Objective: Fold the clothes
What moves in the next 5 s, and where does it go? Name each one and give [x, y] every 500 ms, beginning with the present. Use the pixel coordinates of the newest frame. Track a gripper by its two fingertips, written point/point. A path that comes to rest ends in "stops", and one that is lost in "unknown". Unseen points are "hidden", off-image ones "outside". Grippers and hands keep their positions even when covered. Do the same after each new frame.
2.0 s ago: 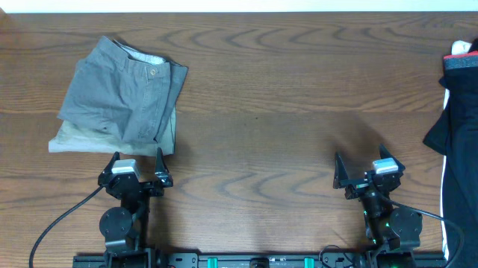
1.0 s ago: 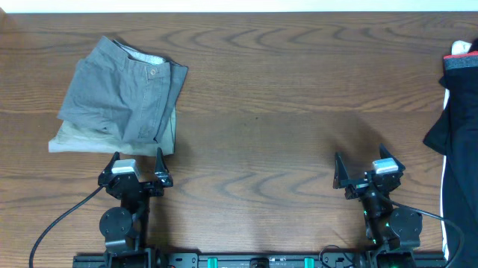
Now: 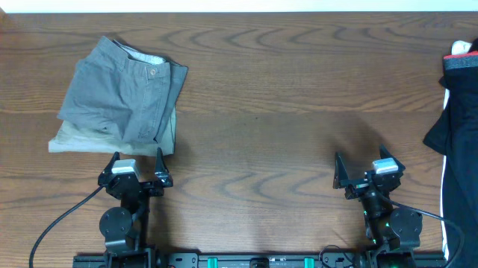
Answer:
black leggings with red-trimmed waistband: [465, 130] [465, 130] [465, 130] [465, 130] [465, 130] [465, 130] [465, 130] [465, 130] [462, 126] [413, 119] [353, 112]
robot's left gripper: [121, 154]/[159, 150] [123, 153]/[161, 150] [119, 136]/[160, 135] [123, 105]/[161, 97] [130, 106]/[167, 98] [131, 109]/[170, 103] [129, 106]/[169, 99] [130, 105]/[169, 98] [136, 102]/[175, 95] [136, 99]/[174, 92] [130, 100]/[169, 92]
robot's right gripper: [337, 153]/[378, 146] [336, 153]/[377, 145] [328, 155]/[365, 142] [312, 111]/[344, 104] [309, 100]/[337, 104] [416, 23]/[447, 42] outside outside outside outside [298, 19]/[298, 19]

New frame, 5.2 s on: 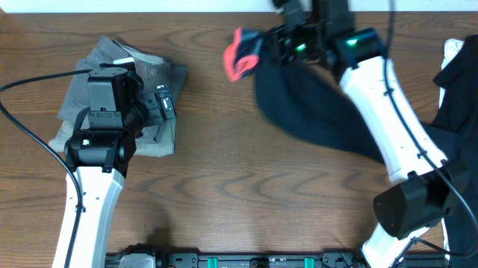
black leggings with red-trimmed waistband: [329, 109] [305, 124] [299, 125] [299, 125] [298, 126] [292, 124] [286, 123] [282, 123] stops
robot's left gripper: [128, 101]/[167, 94] [133, 101]/[172, 97] [174, 89]/[206, 104] [177, 88]/[209, 106] [177, 91]/[209, 108] [177, 91]/[209, 108] [176, 93]/[208, 109] [171, 112]/[192, 112] [176, 119]/[198, 115] [181, 117]/[199, 114] [190, 123]/[191, 123]
robot's right gripper: [255, 44]/[255, 44] [238, 68]/[238, 68] [222, 79]/[222, 79] [219, 67]/[219, 67] [215, 92]/[215, 92] [193, 79]/[197, 67] [252, 62]/[265, 57] [291, 62]/[313, 57] [290, 65]/[313, 60] stops

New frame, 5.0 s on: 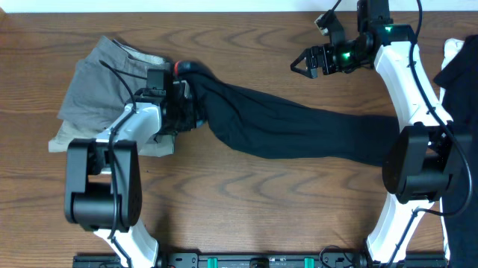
black leggings with red-trimmed waistband: [282, 124] [273, 128] [271, 129] [270, 129] [278, 124] [289, 122] [294, 123] [296, 124] [296, 124] [298, 123] [305, 119]
robot's left gripper: [190, 123]/[191, 123] [150, 118]/[151, 118] [149, 117]/[150, 117] [149, 117]/[150, 116] [149, 117]/[150, 116] [140, 118]/[160, 114] stops
robot's right gripper: [292, 66]/[315, 61] [361, 76]/[392, 84] [397, 117]/[430, 135] [392, 140]/[407, 151] [416, 136]/[416, 136] [442, 122]/[442, 122] [431, 112]/[456, 131] [443, 109]/[463, 122] [430, 119]/[447, 131] [432, 126]/[432, 126] [453, 98]/[453, 98]

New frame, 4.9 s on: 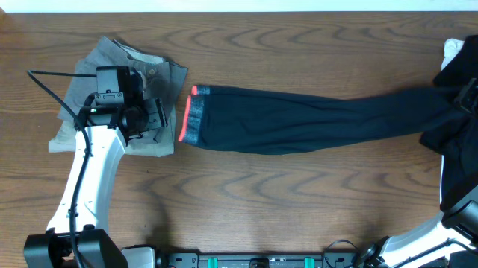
black leggings with red-trimmed waistband: [306, 119] [300, 119] [277, 118] [263, 119] [257, 120] [252, 121] [266, 121] [293, 121] [294, 120] [299, 120] [288, 117]
robot's left gripper: [139, 118]/[163, 113] [139, 118]/[163, 112] [137, 115]/[161, 109] [136, 114]/[160, 109] [136, 114]/[160, 109] [136, 114]/[160, 108] [136, 114]/[160, 108] [176, 116]/[199, 109] [217, 121]/[237, 114] [239, 118]/[250, 114] [238, 113]/[238, 113]
robot's right gripper: [457, 99]/[457, 99] [435, 89]/[435, 89] [306, 77]/[306, 77] [206, 110]/[212, 107] [275, 92]/[295, 93] [313, 120]/[331, 126] [324, 125]/[324, 125] [355, 116]/[355, 116] [348, 114]/[365, 120] [353, 93]/[370, 98] [348, 93]/[365, 97]

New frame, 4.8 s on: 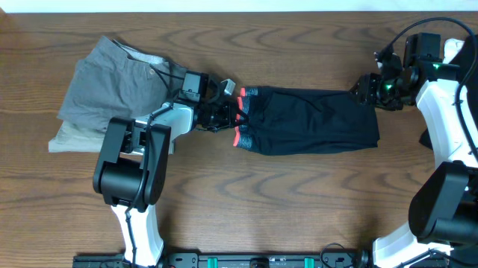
black leggings with red-trimmed waistband: [307, 121] [249, 109] [246, 109] [252, 104] [253, 102] [254, 102] [256, 102] [257, 102] [232, 96] [150, 78] [145, 87]
robot's left gripper: [246, 118]/[247, 118] [207, 90]/[208, 89] [238, 103]/[239, 103] [247, 90]/[255, 90] [229, 91]/[256, 89] [201, 107]/[232, 100] [217, 118]/[244, 108] [238, 109]/[244, 106] [218, 85]/[219, 84] [116, 91]/[121, 87] [84, 121]/[109, 101]
robot's right gripper: [348, 93]/[365, 97] [349, 90]/[365, 95] [349, 91]/[365, 95] [349, 91]/[364, 95] [326, 91]/[340, 91] [264, 96]/[271, 93] [270, 105]/[276, 105] [275, 106]/[280, 106] [292, 96]/[300, 96] [304, 76]/[312, 76] [303, 80]/[316, 78]

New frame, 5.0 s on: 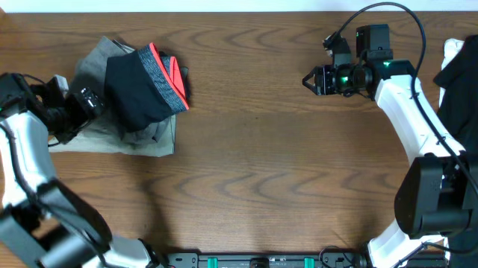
robot's left gripper: [84, 121]/[109, 101] [83, 114]/[132, 114] [77, 124]/[130, 125] [77, 124]/[130, 125] [77, 124]/[130, 125] [77, 124]/[130, 125] [77, 124]/[130, 125] [77, 124]/[130, 125] [79, 120]/[133, 122] [126, 139]/[170, 148] [141, 148]/[181, 159]
robot's right gripper: [303, 80]/[316, 78] [334, 75]/[375, 62] [353, 100]/[402, 81] [361, 101]/[413, 84] [358, 129]/[408, 119] [340, 154]/[381, 146] [333, 156]/[373, 148] stops

